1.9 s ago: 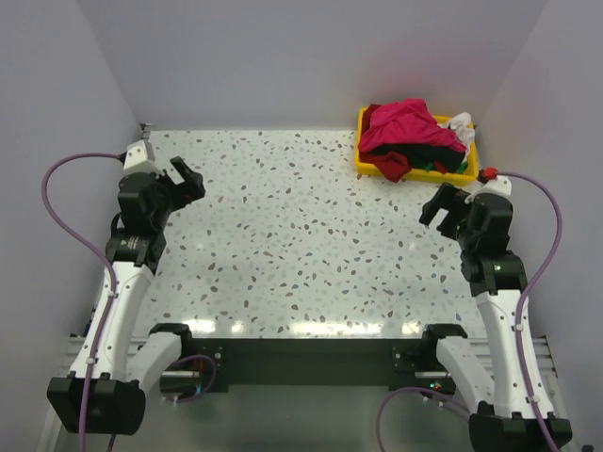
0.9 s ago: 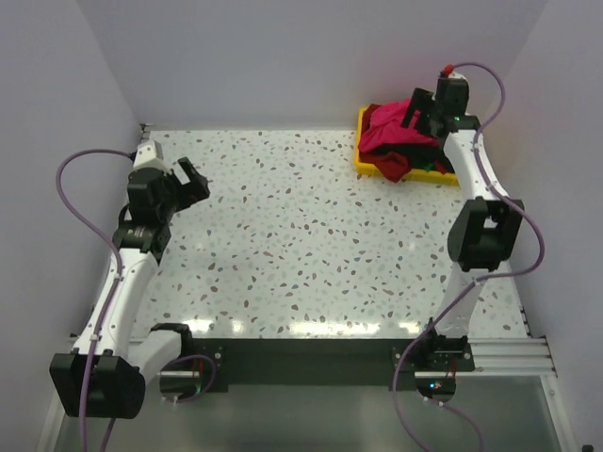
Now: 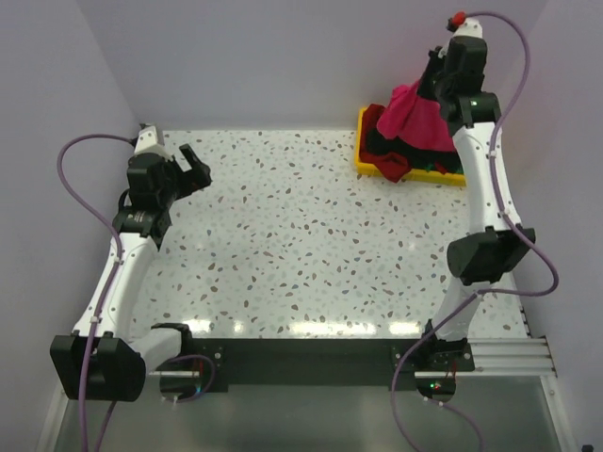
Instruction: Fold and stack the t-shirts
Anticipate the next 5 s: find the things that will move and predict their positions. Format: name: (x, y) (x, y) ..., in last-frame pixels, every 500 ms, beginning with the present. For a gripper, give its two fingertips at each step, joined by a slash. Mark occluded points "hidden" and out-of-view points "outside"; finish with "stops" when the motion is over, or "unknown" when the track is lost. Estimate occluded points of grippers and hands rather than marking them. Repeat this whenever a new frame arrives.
bright pink t-shirt: (422, 118) (379, 143) (340, 202) (316, 238) (316, 238) (316, 238) (316, 238) (310, 237) (307, 215) (303, 228) (297, 228)
robot's left gripper: (177, 179)/(208, 168) (178, 180)/(208, 168) (165, 191)/(195, 175) (197, 214)/(227, 203) (234, 245)/(263, 240) (251, 271)/(277, 269) (261, 261)/(261, 261) (246, 216)/(246, 216) (172, 148)/(172, 148) (161, 144)/(161, 144) (202, 170)/(231, 160)
robot's right gripper: (423, 79)/(423, 79) (380, 52)/(380, 52) (335, 166)/(335, 165) (389, 246)/(422, 255) (335, 253)/(368, 249) (316, 244)/(345, 243) (326, 242)/(333, 242) (368, 210)/(368, 210) (454, 178)/(454, 178) (444, 190)/(444, 190) (385, 201)/(398, 204)

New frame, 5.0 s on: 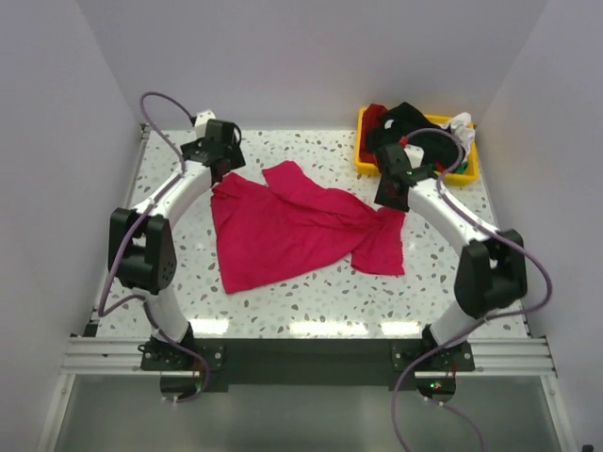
bright pink t-shirt: (297, 228) (297, 227) (297, 227) (297, 227) (297, 226) (298, 223) (313, 200) (319, 235) (302, 259) (303, 251) (306, 211)
robot's left gripper: (202, 170)/(231, 160) (189, 229)/(219, 216) (214, 294)/(243, 284) (230, 293)/(236, 291) (236, 285)/(236, 285) (231, 271)/(231, 271) (194, 180)/(194, 180) (123, 148)/(123, 148) (194, 149)/(194, 149) (220, 178)/(220, 178) (192, 148)/(192, 148)
robot's right gripper: (385, 201)/(398, 204) (383, 218)/(415, 229) (379, 248)/(409, 260) (379, 256)/(408, 268) (382, 262)/(407, 272) (389, 263)/(389, 263) (454, 182)/(455, 182) (574, 188)/(575, 189) (432, 155)/(432, 155) (396, 172)/(396, 172) (426, 145)/(426, 145)

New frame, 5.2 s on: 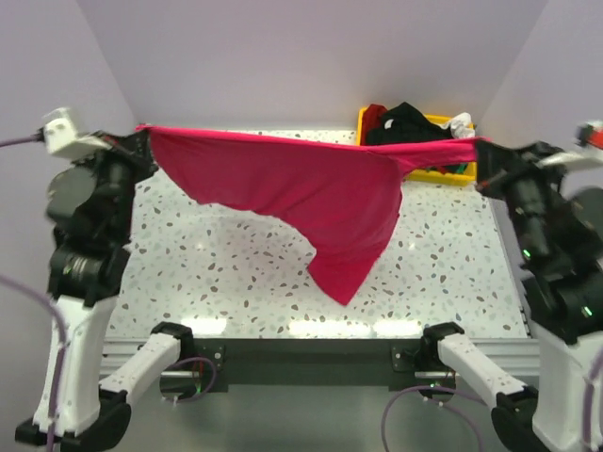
bright pink t-shirt: (306, 188) (304, 224) (298, 261) (306, 264) (307, 264) (307, 270) stops
robot's left gripper: (145, 128)/(145, 128) (58, 128)/(58, 128) (201, 166)/(201, 166) (227, 184)/(227, 184) (223, 186)/(223, 186) (218, 204)/(218, 204) (199, 225)/(223, 217) (210, 200)/(239, 191) (218, 219)/(246, 210) (184, 227)/(211, 213) (216, 212)/(243, 201)
robot's right gripper: (480, 137)/(480, 137) outside (427, 164)/(428, 164) (392, 185)/(392, 185) (397, 185)/(397, 185) (390, 236)/(390, 236) (369, 276)/(394, 284) (352, 231)/(381, 242) (357, 235)/(385, 246) (356, 228)/(383, 237) (357, 219)/(385, 226)

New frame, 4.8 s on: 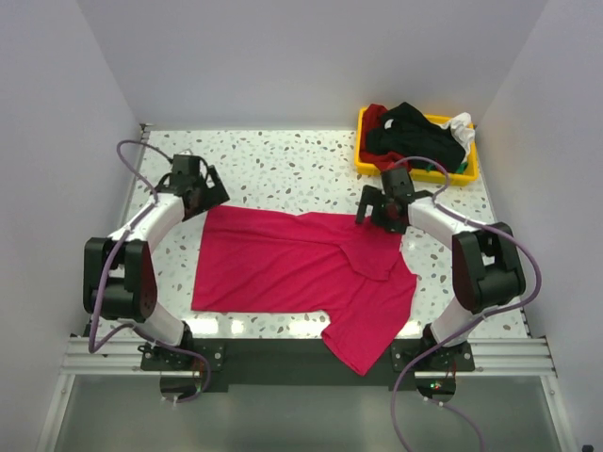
bright pink t-shirt: (310, 273) (310, 270) (310, 260) (309, 253) (309, 250) (309, 250) (309, 250) (309, 250) (308, 246) (304, 236) (302, 229)
robot's left gripper: (197, 212)/(225, 199) (216, 217)/(243, 206) (211, 203)/(236, 191) (189, 216)/(216, 199) (192, 294)/(212, 277) (200, 292)/(204, 289) (198, 288)/(198, 288) (197, 287)/(197, 287) (197, 282)/(197, 282) (199, 258)/(199, 258) (201, 230)/(201, 230)
robot's right gripper: (357, 222)/(385, 229) (354, 215)/(382, 220) (353, 193)/(380, 201) (349, 189)/(380, 194) (352, 231)/(383, 234) (354, 236)/(386, 239) (333, 308)/(362, 293) (351, 335)/(367, 325) (365, 315)/(365, 315) (363, 258)/(363, 258) (366, 222)/(367, 222)

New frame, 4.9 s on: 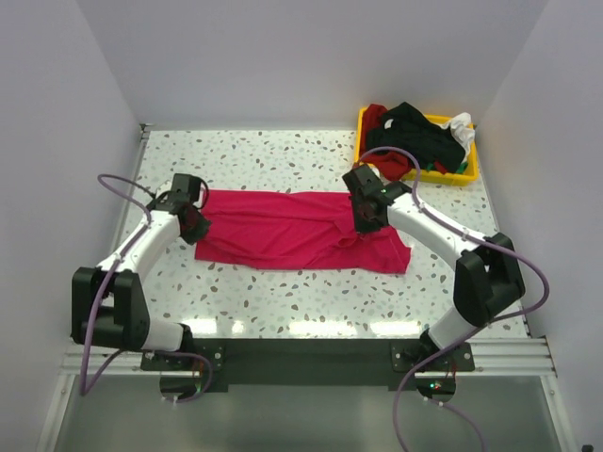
bright pink t-shirt: (302, 230) (302, 225) (301, 223) (301, 223) (287, 223) (274, 222) (273, 222) (282, 223) stops
robot's left gripper: (202, 236)/(202, 236) (202, 221)/(202, 221) (189, 221)/(212, 201) (200, 204)/(226, 187) (213, 236)/(239, 222) (219, 265)/(245, 250) (269, 281)/(294, 265) (287, 293)/(316, 280) (241, 282)/(272, 269) (215, 315)/(242, 304) (225, 309)/(233, 305)
robot's right gripper: (365, 230)/(366, 230) (368, 208)/(369, 208) (355, 193)/(375, 191) (349, 207)/(380, 207) (329, 219)/(358, 217) (290, 192)/(313, 181) (276, 182)/(296, 171) (276, 164)/(299, 156) (308, 172)/(337, 170) (304, 301)/(334, 297) (297, 315)/(315, 312)

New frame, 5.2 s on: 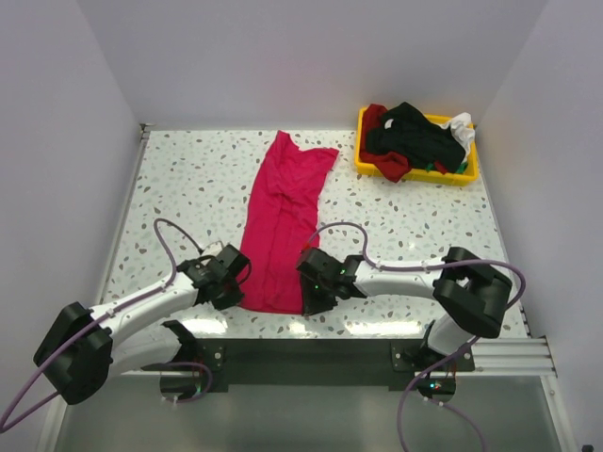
bright pink t-shirt: (285, 223) (288, 224) (291, 225) (293, 212) (293, 206) (293, 206) (293, 206) (293, 208) (295, 220) (301, 223) (303, 213)
robot's left gripper: (236, 303)/(237, 303) (242, 313)/(242, 313) (254, 287)/(254, 287) (262, 220)/(262, 220) (263, 203)/(263, 203) (244, 207)/(273, 197) (235, 254)/(262, 246) (251, 250)/(259, 247) (253, 269)/(253, 269) (256, 251)/(256, 251) (267, 193)/(267, 193)
robot's right gripper: (303, 314)/(309, 313) (314, 336)/(314, 336) (312, 299)/(312, 299) (317, 237)/(317, 237) (323, 217)/(323, 217) (312, 215)/(340, 214) (311, 265)/(334, 266) (315, 262)/(324, 263) (325, 283)/(325, 283) (336, 265)/(336, 265) (343, 201)/(343, 201)

